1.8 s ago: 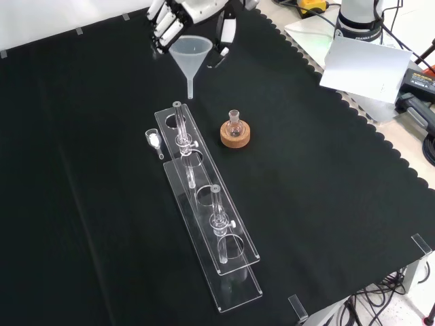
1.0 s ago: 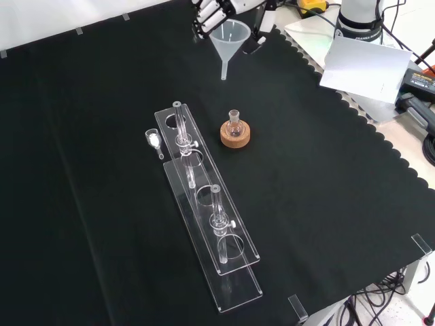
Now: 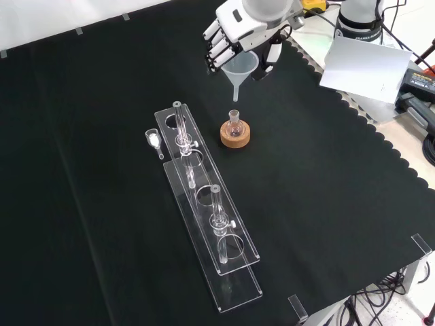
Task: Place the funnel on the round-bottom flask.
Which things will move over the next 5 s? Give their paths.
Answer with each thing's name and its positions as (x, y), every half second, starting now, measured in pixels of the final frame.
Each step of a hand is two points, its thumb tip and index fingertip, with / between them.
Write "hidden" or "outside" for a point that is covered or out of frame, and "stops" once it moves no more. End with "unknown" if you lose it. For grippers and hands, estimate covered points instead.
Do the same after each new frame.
translucent plastic funnel: (239, 71) (237, 75) (235, 79) (233, 84) (231, 73) (231, 74) (231, 76) (231, 79) (235, 84) (235, 86) (235, 90)
white five-fingered robot hand: (256, 77)/(213, 73) (254, 82)/(212, 78) (252, 86)/(211, 83) (249, 90)/(209, 87) (248, 81)/(205, 74) (249, 82)/(207, 76) (249, 84)/(207, 79) (249, 87)/(207, 82) (251, 91)/(211, 88) (253, 93)/(211, 91) (252, 97)/(211, 96)

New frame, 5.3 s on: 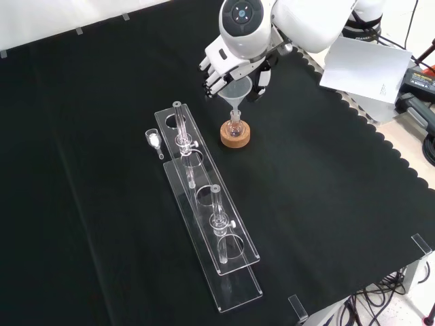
translucent plastic funnel: (235, 92) (235, 96) (235, 98) stops
white five-fingered robot hand: (252, 99)/(211, 98) (252, 103)/(211, 103) (251, 104)/(211, 104) (252, 105)/(211, 105) (253, 106)/(211, 107) (252, 106)/(210, 108) (251, 107)/(209, 109) (250, 108)/(208, 110) (254, 107)/(208, 110) (258, 107)/(210, 110) (262, 108)/(208, 109)

